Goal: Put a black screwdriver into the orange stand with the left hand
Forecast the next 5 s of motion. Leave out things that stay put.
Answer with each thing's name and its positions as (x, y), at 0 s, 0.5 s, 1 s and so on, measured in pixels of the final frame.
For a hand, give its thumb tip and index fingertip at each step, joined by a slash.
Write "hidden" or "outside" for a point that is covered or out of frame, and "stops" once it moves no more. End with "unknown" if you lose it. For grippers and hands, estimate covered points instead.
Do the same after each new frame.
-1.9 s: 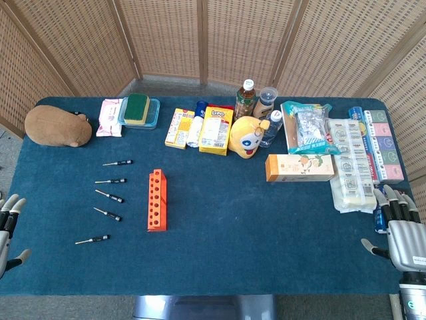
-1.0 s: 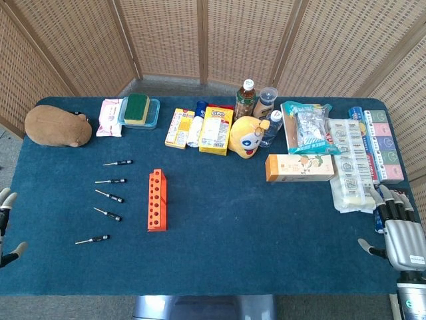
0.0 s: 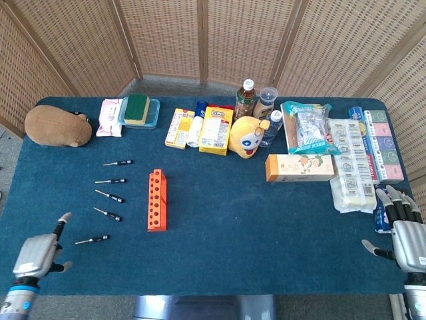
left robot hand: (71, 263)/(70, 214) (89, 259)/(91, 222) (92, 253)/(94, 226) (96, 249)/(99, 229) (99, 247)/(102, 230) (100, 245)/(103, 229) (99, 244)/(103, 235) (100, 246)/(102, 235) (101, 244)/(104, 235) stops

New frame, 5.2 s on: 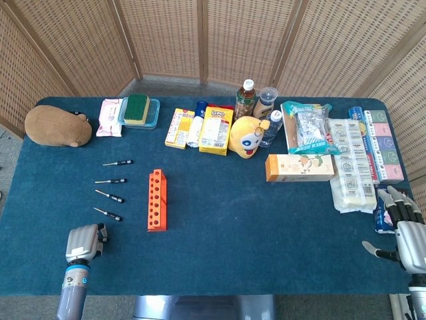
black screwdriver: (94, 241) (95, 240) (97, 235) (99, 232) (100, 227) (113, 219) (130, 220) (140, 220) (145, 222) stops
left robot hand: (102, 243)/(105, 237) (101, 241)/(104, 237) (97, 237)/(101, 233) (95, 234)/(99, 230) (96, 229)/(100, 225) (109, 222)/(113, 217) (125, 223)/(129, 218) (135, 222)/(139, 218) (142, 225)/(146, 220) stops

